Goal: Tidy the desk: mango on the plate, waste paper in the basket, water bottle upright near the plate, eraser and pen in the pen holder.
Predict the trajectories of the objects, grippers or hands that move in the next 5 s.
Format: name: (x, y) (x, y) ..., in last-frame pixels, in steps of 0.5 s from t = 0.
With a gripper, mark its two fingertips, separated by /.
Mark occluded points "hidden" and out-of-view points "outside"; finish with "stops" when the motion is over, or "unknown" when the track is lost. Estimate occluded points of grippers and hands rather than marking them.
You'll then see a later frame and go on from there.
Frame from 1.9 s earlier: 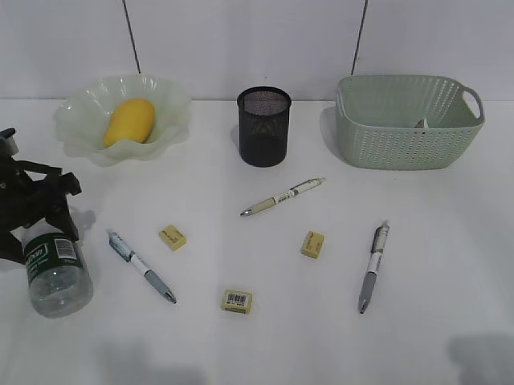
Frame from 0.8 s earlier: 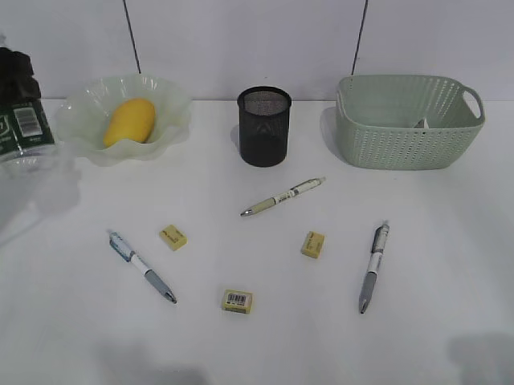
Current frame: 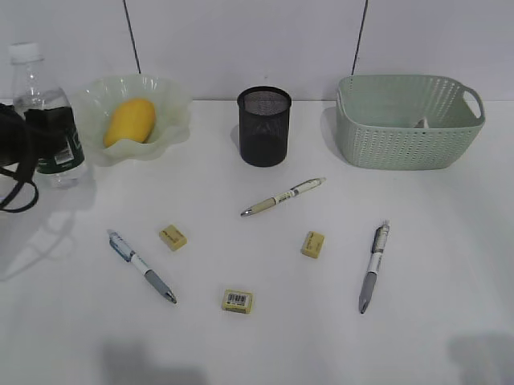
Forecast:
clear water bottle with green label: (47, 119) (51, 147) (50, 150) stops
robot's left gripper: (30, 112)/(67, 114) (36, 142)/(72, 141) (31, 145)/(67, 144) (28, 156)/(69, 156) (36, 174)/(79, 176) (12, 198)/(59, 199) outside/(29, 177) outside outside outside outside

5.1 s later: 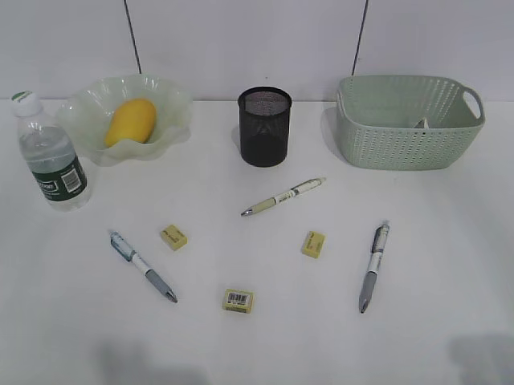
robot's right gripper: outside outside outside outside (468, 204)/outside (397, 202)/(443, 212) (375, 224)/(408, 233) (369, 242)/(396, 251) (366, 241)/(388, 250) (368, 241)/(389, 249) (364, 251)/(384, 259)

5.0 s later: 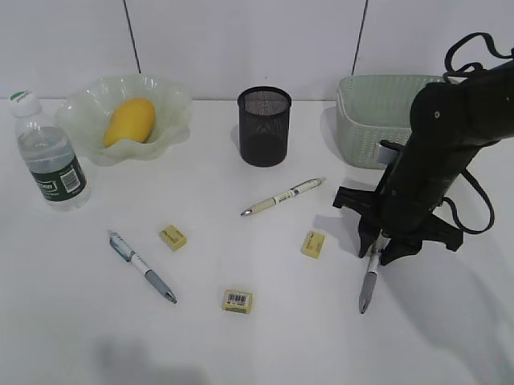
white pen with grey grip: (373, 266) (373, 266) (371, 214) (345, 101) (312, 39) (280, 45) (264, 80) (267, 109) stops
robot's right gripper: (364, 251)/(384, 259) (373, 254)/(383, 258) (370, 217)/(379, 220) (351, 71)/(360, 73) (309, 7)/(318, 8) (282, 30)/(290, 31) (260, 81)/(268, 80) (250, 85)/(281, 82) (291, 71)/(332, 66) (359, 126)/(406, 112) (421, 162)/(469, 143)

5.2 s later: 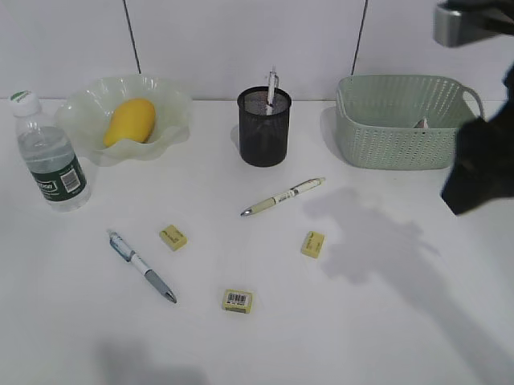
white pen with blue-grey grip: (141, 266) (141, 266) (141, 266) (141, 266) (141, 266) (141, 266) (141, 266) (141, 266) (141, 266) (141, 266) (147, 248)
robot's left gripper: outside outside outside (1, 215)/(36, 199) (53, 236)/(90, 216) (102, 240)/(135, 219) (94, 260)/(127, 237) (113, 267)/(141, 245) (126, 275)/(151, 254) (132, 281)/(153, 264) (140, 263)/(147, 258)
robot's right gripper: (456, 199)/(505, 177) outside outside outside stops

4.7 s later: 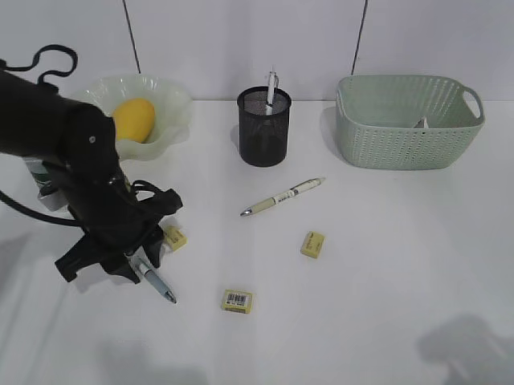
white pen with blue-grey grip: (141, 266) (152, 234) (165, 172) (216, 80) (251, 44) (248, 42) (251, 62) (257, 92) (264, 113) stops
robot's left gripper: (135, 275)/(152, 263) (144, 258)/(151, 254) (160, 170)/(167, 165) (208, 44)/(214, 40) (261, 57)/(267, 57) (248, 40)/(254, 40) (252, 65)/(258, 66) (250, 82)/(262, 85) (245, 78)/(269, 83) (233, 32)/(265, 41) (122, 89)/(156, 101)

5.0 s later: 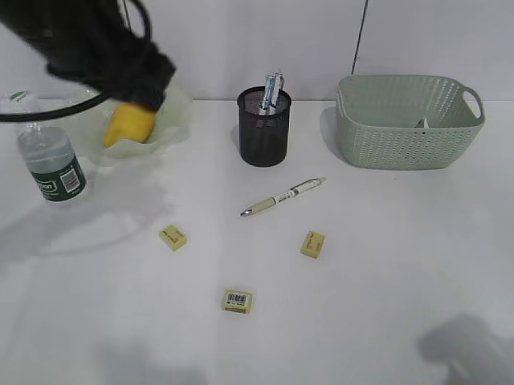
robot's left gripper: (122, 89)/(156, 101) (10, 170)/(43, 184) outside outside stops
robot's right gripper: outside outside outside (463, 216)/outside (344, 156)/(388, 170) (308, 187)/(338, 212) (286, 169)/(311, 194) (290, 170)/(314, 192) (280, 174)/(302, 196) (283, 185)/(298, 201) (280, 192)/(285, 198)

